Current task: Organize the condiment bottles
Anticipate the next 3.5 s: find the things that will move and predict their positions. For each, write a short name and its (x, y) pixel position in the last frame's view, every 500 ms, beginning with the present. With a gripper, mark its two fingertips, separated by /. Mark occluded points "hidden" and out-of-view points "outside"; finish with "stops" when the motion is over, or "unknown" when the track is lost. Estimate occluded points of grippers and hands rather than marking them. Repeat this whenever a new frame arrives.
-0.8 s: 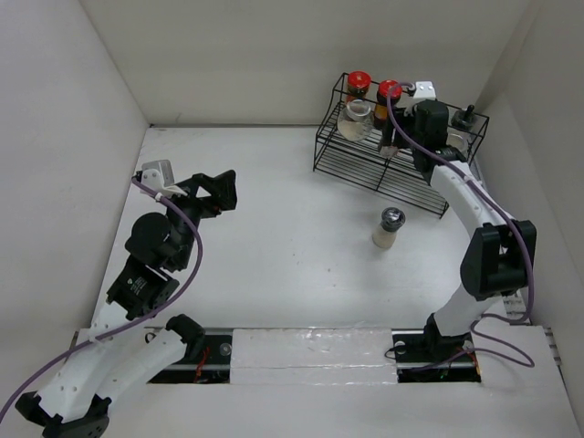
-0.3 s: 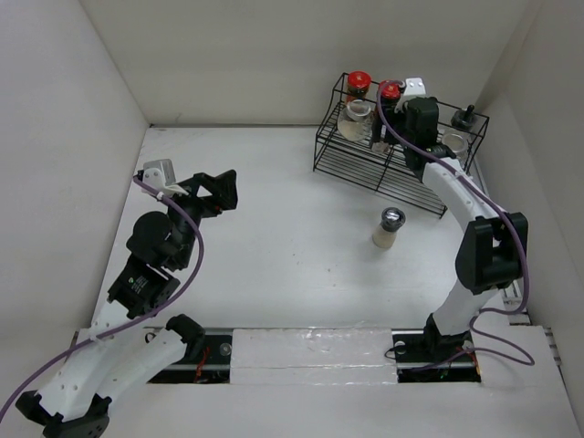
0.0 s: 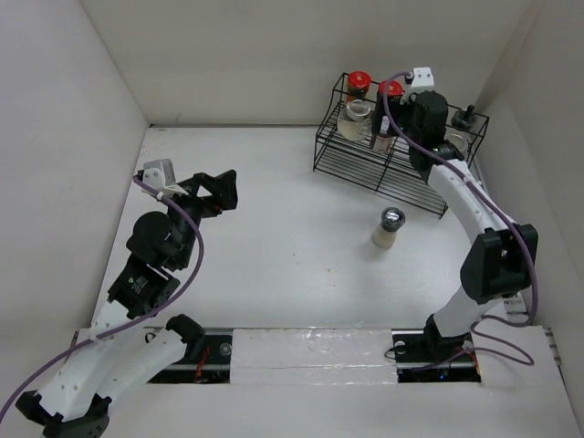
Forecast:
dark-capped shaker bottle: (388, 228) (388, 228) (388, 228) (388, 228) (391, 172) (420, 141) (412, 146) (412, 146)
robot's right gripper: (373, 114)/(404, 111) (367, 190)/(399, 189) (377, 221)/(409, 223) (381, 215)/(404, 217) (391, 155)/(417, 158) (419, 118)/(444, 122) (407, 124)/(431, 126) (404, 113)/(438, 116)

